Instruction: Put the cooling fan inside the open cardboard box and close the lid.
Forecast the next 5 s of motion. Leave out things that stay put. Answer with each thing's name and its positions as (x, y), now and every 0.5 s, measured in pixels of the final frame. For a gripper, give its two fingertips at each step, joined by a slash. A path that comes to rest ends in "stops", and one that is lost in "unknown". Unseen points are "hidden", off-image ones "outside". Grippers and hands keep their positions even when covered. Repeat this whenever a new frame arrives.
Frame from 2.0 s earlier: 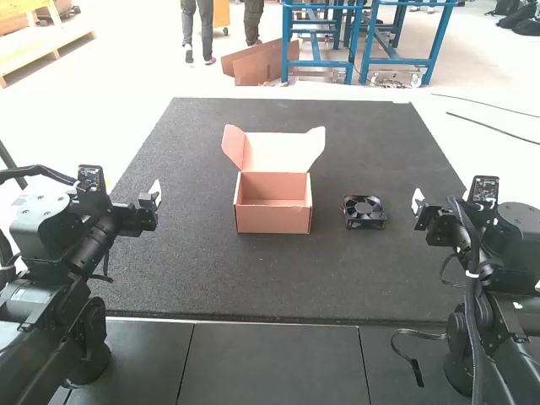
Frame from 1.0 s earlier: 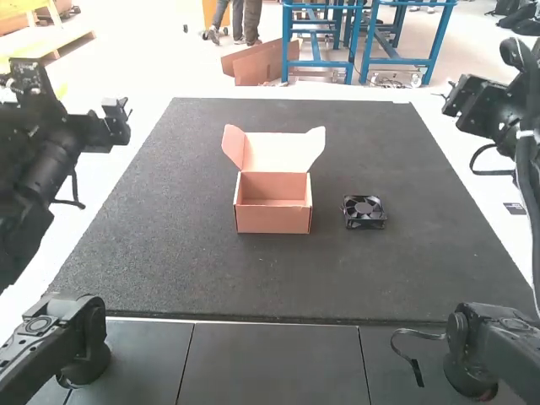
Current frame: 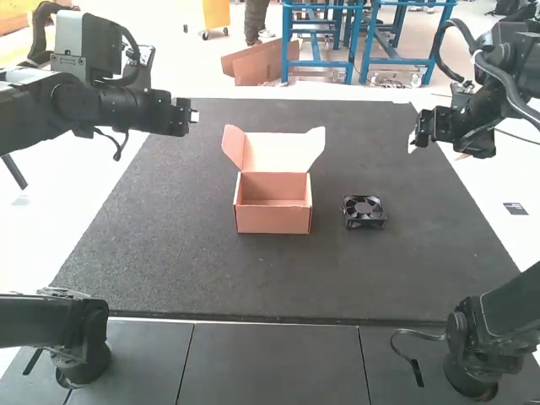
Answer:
black cooling fan: (364, 212) (364, 212) (364, 212) (364, 212) (365, 212) (365, 212) (363, 197) (359, 173) (354, 149) (304, 162) (287, 176)
robot's left gripper: (154, 113)/(197, 117) (173, 126)/(214, 128) (173, 125)/(214, 126) (172, 115)/(213, 115) (171, 115)/(213, 114) (170, 111)/(212, 110) (170, 112)/(212, 111) (170, 115)/(212, 114) (171, 128)/(212, 127) (169, 128)/(210, 127) (159, 140)/(202, 141)
robot's right gripper: (412, 149)/(453, 155) (398, 188)/(433, 190) (385, 196)/(417, 199) (378, 199)/(410, 201) (378, 207)/(410, 208) (380, 208)/(406, 209) (383, 210)/(383, 210) (385, 185)/(385, 185) (377, 152)/(377, 152) (322, 163)/(322, 163) (311, 187)/(311, 187)

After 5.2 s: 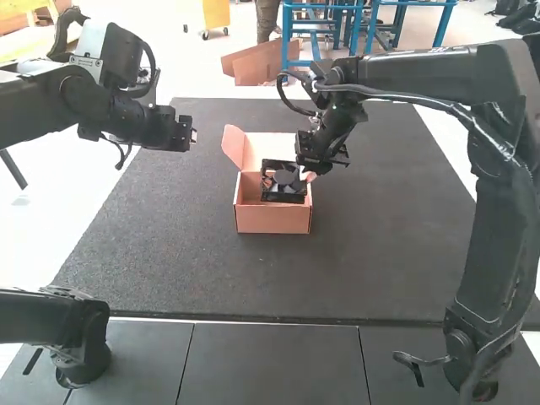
black cooling fan: (283, 181) (275, 186) (273, 189) (274, 198) (276, 208) stops
robot's left gripper: (151, 138)/(195, 139) (147, 135)/(192, 137) (145, 136)/(189, 137) (145, 135)/(190, 136) (151, 133)/(195, 134) (164, 142)/(205, 143) (176, 131)/(214, 131) (171, 135)/(208, 135) (180, 131)/(216, 129) (191, 134)/(225, 131) (204, 133)/(238, 129)
robot's right gripper: (303, 180)/(303, 180) (293, 183)/(293, 183) (291, 184)/(291, 184) (284, 190)/(295, 191) (271, 130)/(303, 137) (314, 115)/(348, 117) (318, 110)/(351, 111) (316, 109)/(346, 114) (309, 116)/(338, 124) (307, 123)/(335, 133) (313, 128)/(336, 137)

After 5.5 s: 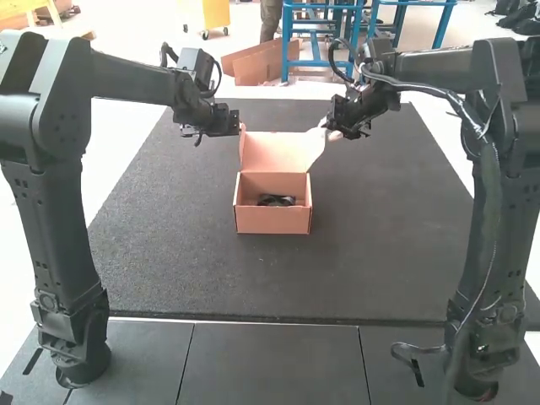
robot's left gripper: (204, 134)/(238, 130) (204, 135)/(238, 131) (204, 136)/(238, 132) (203, 138)/(237, 134) (203, 142)/(237, 138) (207, 151)/(241, 146) (207, 156)/(242, 151) (207, 161)/(243, 157) (201, 169)/(238, 165) (197, 176)/(234, 173) (191, 168)/(229, 165)
robot's right gripper: (319, 132)/(329, 136) (321, 132)/(327, 134) (322, 136)/(322, 136) (321, 136)/(321, 136) (309, 142)/(309, 142) (312, 147)/(312, 147) (310, 162)/(310, 162) (311, 170)/(311, 170) (310, 186)/(310, 186) (310, 198)/(310, 198) (288, 186)/(321, 186)

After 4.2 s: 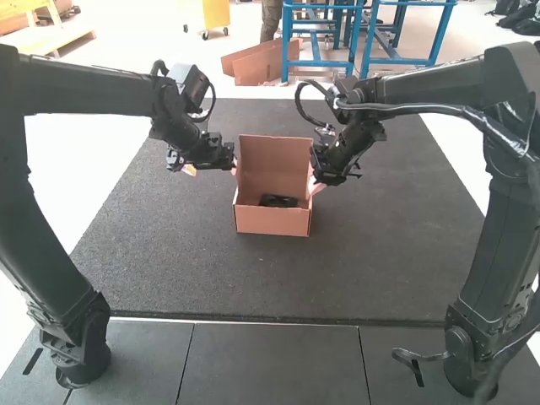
cardboard box with hinged lid: (273, 186) (273, 187) (273, 188) (273, 189) (273, 193) (273, 203) stops
robot's left gripper: (198, 173)/(235, 170) (196, 180)/(233, 177) (183, 153)/(221, 148) (210, 129)/(246, 126) (245, 142)/(280, 144) (248, 168)/(283, 172) (251, 188)/(286, 194) (251, 171)/(286, 177) (211, 93)/(250, 89) (182, 88)/(222, 83) (135, 116)/(177, 111)
robot's right gripper: (312, 190)/(312, 190) (305, 197)/(310, 197) (290, 165)/(323, 168) (322, 128)/(357, 124) (335, 124)/(371, 122) (332, 129)/(367, 130) (332, 142)/(367, 144) (331, 132)/(366, 135) (342, 74)/(381, 77) (389, 77)/(431, 82) (394, 115)/(434, 120)

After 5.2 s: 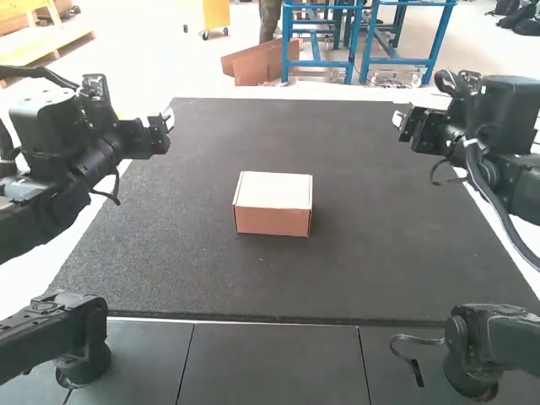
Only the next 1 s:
robot's left gripper: (127, 116)/(171, 114) (117, 125)/(165, 131) (104, 116)/(156, 127)
robot's right gripper: (398, 118)/(439, 122) (406, 152)/(449, 154) (414, 164)/(460, 164)

